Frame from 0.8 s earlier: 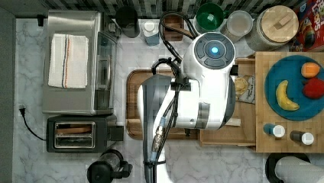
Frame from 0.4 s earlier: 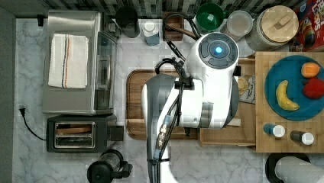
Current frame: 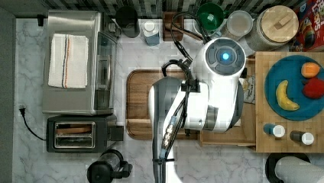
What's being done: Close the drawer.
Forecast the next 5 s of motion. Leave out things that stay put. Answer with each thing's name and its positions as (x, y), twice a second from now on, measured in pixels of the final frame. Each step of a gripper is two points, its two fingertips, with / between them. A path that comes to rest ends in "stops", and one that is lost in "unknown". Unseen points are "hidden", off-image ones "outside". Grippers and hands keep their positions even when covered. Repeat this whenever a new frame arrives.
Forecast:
wooden drawer with black handle: (228, 102) (228, 102) (228, 102) (228, 102) (228, 102) (228, 102) (228, 102) (237, 102) (253, 102) (269, 102) (281, 102)
robot gripper: (200, 75)/(201, 80) (188, 80)/(189, 84) (177, 84)/(179, 88) (169, 88)/(171, 92) (160, 91)/(163, 95) (169, 92)/(172, 96) (178, 93)/(180, 97) (192, 94)/(194, 97) (208, 94)/(210, 98) (225, 94)/(226, 98) (237, 94)/(238, 98)

